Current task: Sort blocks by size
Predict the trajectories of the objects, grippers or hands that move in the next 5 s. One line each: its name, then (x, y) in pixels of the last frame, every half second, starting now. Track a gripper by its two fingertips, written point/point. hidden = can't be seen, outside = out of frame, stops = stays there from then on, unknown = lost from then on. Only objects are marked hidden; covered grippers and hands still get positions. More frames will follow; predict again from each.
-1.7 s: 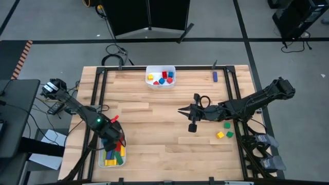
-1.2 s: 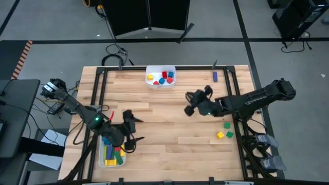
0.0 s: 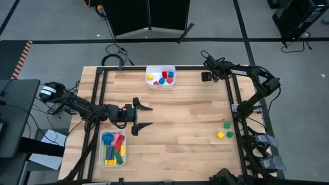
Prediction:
robot's right gripper: (211, 78)/(218, 78) (210, 79)/(216, 78) (214, 79)/(221, 79) (211, 78)/(220, 79) (209, 79)/(218, 81) (198, 69)/(207, 69) (205, 74)/(212, 73) (209, 74)/(217, 73) (213, 78)/(220, 77) (211, 81)/(221, 80) (208, 80)/(217, 80)

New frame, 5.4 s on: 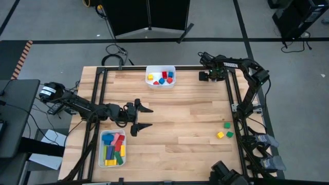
purple rectangular block: (215, 77) hidden hidden hidden hidden hidden hidden hidden hidden hidden (186, 80)
robot's left gripper: (153, 112)/(152, 125) (153, 112)/(152, 125) (154, 113)/(152, 126) (154, 113)/(152, 126) (154, 113)/(152, 125) (154, 113)/(152, 126) (154, 113)/(152, 126) (154, 113)/(152, 126) (154, 113)/(152, 126) (153, 111)/(153, 124) (154, 106)/(154, 118)
robot's right gripper: (208, 82)/(216, 82) (211, 79)/(219, 80) (213, 78)/(217, 79) (213, 79)/(217, 79) (212, 81)/(216, 81) (210, 83)/(214, 83) (209, 84)/(213, 84) (209, 84)/(213, 83) (209, 83)/(213, 82) (202, 81)/(205, 80) (186, 85)/(189, 84)

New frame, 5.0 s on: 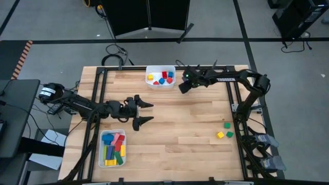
purple rectangular block: (186, 80) (175, 91) (154, 105) (132, 124) (118, 138) (118, 141) (119, 144) stops
robot's left gripper: (154, 106)/(154, 118) (154, 103)/(154, 113) (153, 102)/(152, 113) (140, 97)/(136, 109) (134, 97)/(129, 109) (135, 106)/(129, 118) (135, 107)/(128, 119) (145, 113)/(142, 125) (153, 117)/(150, 128) (153, 113)/(151, 125) (153, 113)/(151, 125)
robot's right gripper: (186, 85)/(189, 84) (176, 96)/(179, 94) (158, 107)/(159, 104) (131, 130)/(131, 127) (117, 144)/(118, 138) (117, 146)/(119, 136) (132, 133)/(136, 125) (182, 123)/(185, 116) (219, 141)/(223, 135) (231, 140)/(235, 134) (229, 133)/(233, 129)

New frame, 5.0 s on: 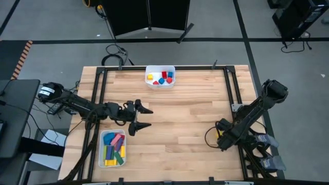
yellow cube: (220, 135) hidden (209, 145) (208, 145) (208, 145) (208, 145) (208, 144) (209, 140) stops
robot's left gripper: (153, 113)/(151, 125) (153, 113)/(151, 125) (154, 114)/(152, 126) (181, 125)/(180, 138) (199, 135)/(196, 147) (207, 139)/(204, 152) (208, 138)/(207, 150) (208, 135)/(208, 143) (209, 137)/(208, 147) (210, 134)/(210, 145) (213, 135)/(213, 146)
robot's right gripper: (230, 133)/(233, 129) (215, 133)/(218, 129) (191, 133)/(193, 128) (194, 119)/(196, 113) (194, 117)/(197, 111) (194, 116)/(197, 111) (194, 116)/(197, 110) stops

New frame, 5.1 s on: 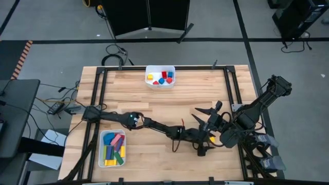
yellow cube: (212, 139) (212, 140) hidden (173, 83) (169, 82) (166, 82) stops
robot's left gripper: (215, 137)/(214, 148) (213, 138)/(213, 143) (209, 127)/(209, 132) (176, 84)/(179, 87) (157, 73)/(163, 77) (160, 71)/(167, 77) (151, 80)/(154, 87) (146, 85)/(147, 94) (146, 89)/(147, 98) stops
robot's right gripper: (192, 114)/(195, 108) (193, 115)/(196, 109) (194, 118)/(197, 112) (192, 113)/(196, 107) (190, 115)/(193, 109) (196, 125)/(198, 120) (222, 130)/(226, 123) (226, 132)/(230, 123) (224, 131)/(230, 122) (222, 130)/(229, 124) (222, 129)/(230, 124)

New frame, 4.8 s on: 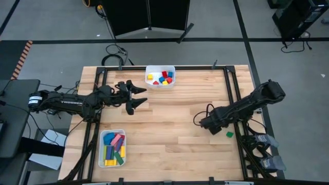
green cube: hidden hidden (224, 132) (224, 133) (225, 134) (225, 134) hidden hidden hidden (165, 73) (162, 78)
robot's left gripper: (147, 90)/(147, 99) (147, 90)/(148, 99) (147, 90)/(148, 99) (147, 90)/(148, 99) (147, 90)/(148, 99) (147, 91)/(147, 100) (139, 88)/(139, 97) (138, 89)/(138, 98) (139, 88)/(139, 96) (139, 88)/(139, 96) (135, 77)/(139, 86)
robot's right gripper: (221, 128)/(229, 123) (219, 128)/(227, 123) (219, 131)/(226, 124) (223, 136)/(228, 128) (223, 137)/(227, 130) (223, 137)/(225, 133) (190, 132)/(191, 127) (159, 91)/(161, 87) (163, 72)/(167, 69) (161, 71)/(166, 68) (158, 64)/(162, 59)

